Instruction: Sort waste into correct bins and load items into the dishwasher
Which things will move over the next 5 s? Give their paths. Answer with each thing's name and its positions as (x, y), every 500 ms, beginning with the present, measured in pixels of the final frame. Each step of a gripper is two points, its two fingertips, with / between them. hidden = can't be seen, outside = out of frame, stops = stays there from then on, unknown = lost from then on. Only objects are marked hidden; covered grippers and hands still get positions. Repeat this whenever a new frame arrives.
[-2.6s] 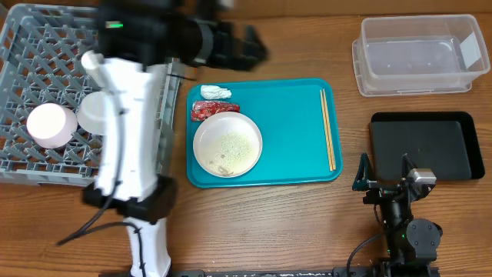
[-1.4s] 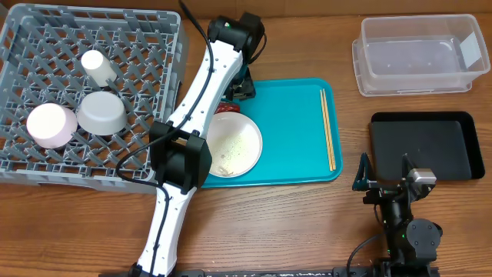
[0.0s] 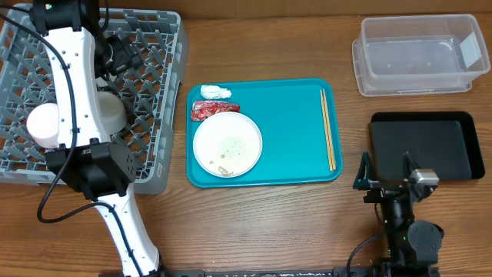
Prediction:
robot's right gripper: (364, 153)/(403, 153) (345, 175)/(342, 164) (360, 158)/(357, 154) (399, 132)/(404, 143) (411, 129)/(428, 136) (332, 170)/(343, 150) (283, 120)/(314, 116) (229, 86)/(264, 72) (221, 104)/(243, 93) (217, 117)/(233, 105) (219, 116)/(231, 107)

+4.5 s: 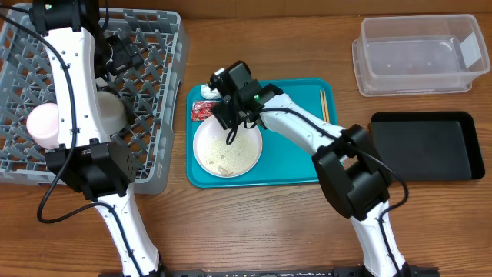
red foil wrapper: (214, 110) (210, 107) (209, 107) (211, 106) (212, 107) (213, 107) (213, 107) (213, 107) (212, 106) (210, 101) (230, 88)
robot's right gripper: (217, 117)/(233, 105) (219, 116)/(231, 107) (220, 111)/(230, 105) (231, 109)/(239, 104) (227, 104)/(237, 99) (226, 102)/(236, 97) (225, 101)/(235, 95) (226, 101)/(234, 96) (228, 104)/(236, 99) (233, 100)/(233, 100) (251, 78)/(251, 78)

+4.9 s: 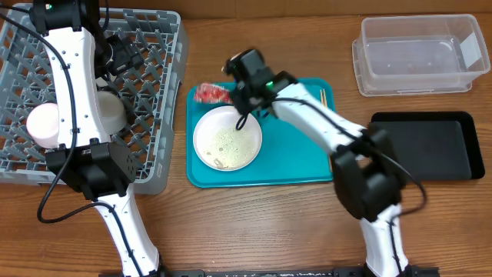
red foil wrapper: (215, 94) (288, 64) (360, 35) (409, 25) (408, 62) stops
crumpled white napkin: hidden hidden hidden (215, 92) (215, 92) (215, 92) (215, 92) (215, 92) (214, 92) (214, 92) (254, 49)
robot's right gripper: (242, 96)/(242, 96) (368, 14)/(368, 14) (414, 34)/(414, 34) (417, 46)/(417, 46) (416, 46)/(430, 54) (350, 23)/(367, 29) (229, 67)/(246, 60) (210, 95)/(225, 87) (210, 100)/(224, 92) (221, 95)/(221, 95) (267, 38)/(267, 38)

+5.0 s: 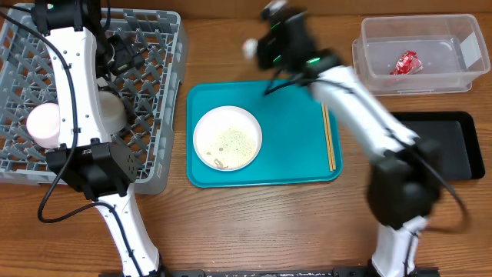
red foil wrapper: (407, 65) (407, 65) (418, 65) stops
crumpled white napkin: (254, 49) (380, 2) (380, 71) (370, 70) stops
robot's left gripper: (102, 89)/(138, 69) (102, 89)/(138, 69) (102, 89)/(138, 69) (102, 89)/(138, 69) (102, 89)/(138, 69) (102, 86)/(138, 66) (188, 83)/(213, 65) (265, 121)/(300, 127) (264, 128)/(300, 143) (270, 106)/(311, 107) (327, 139)/(357, 137)
robot's right gripper: (267, 38)/(267, 38) outside (398, 33)/(428, 52) (438, 12)/(476, 37) outside stops

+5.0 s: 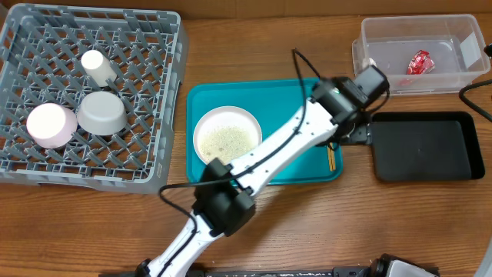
robot's left gripper: (327, 139)/(357, 137) (310, 122)/(330, 119) (312, 117)/(328, 114) (312, 125)/(326, 124) (314, 126)/(328, 124) (315, 126)/(328, 124) (313, 129)/(326, 128) (317, 129)/(321, 129) (304, 133)/(304, 133) (269, 80)/(269, 80) (184, 53)/(185, 53)

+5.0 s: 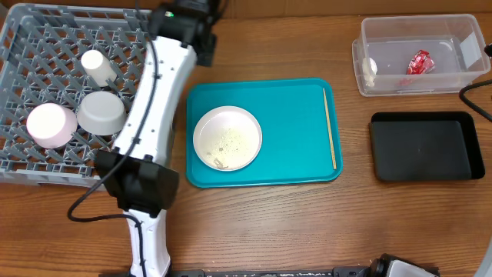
wooden chopstick: hidden (149, 62) (159, 77) (160, 78) hidden hidden hidden hidden hidden hidden hidden
robot's left gripper: (184, 53)/(185, 53) (148, 56)/(148, 56) (162, 80)/(162, 80) (160, 78)/(160, 78) (158, 79)/(162, 79) (207, 52)/(230, 39) (300, 110)/(331, 109) (309, 121)/(329, 119) (311, 121)/(329, 118) stops

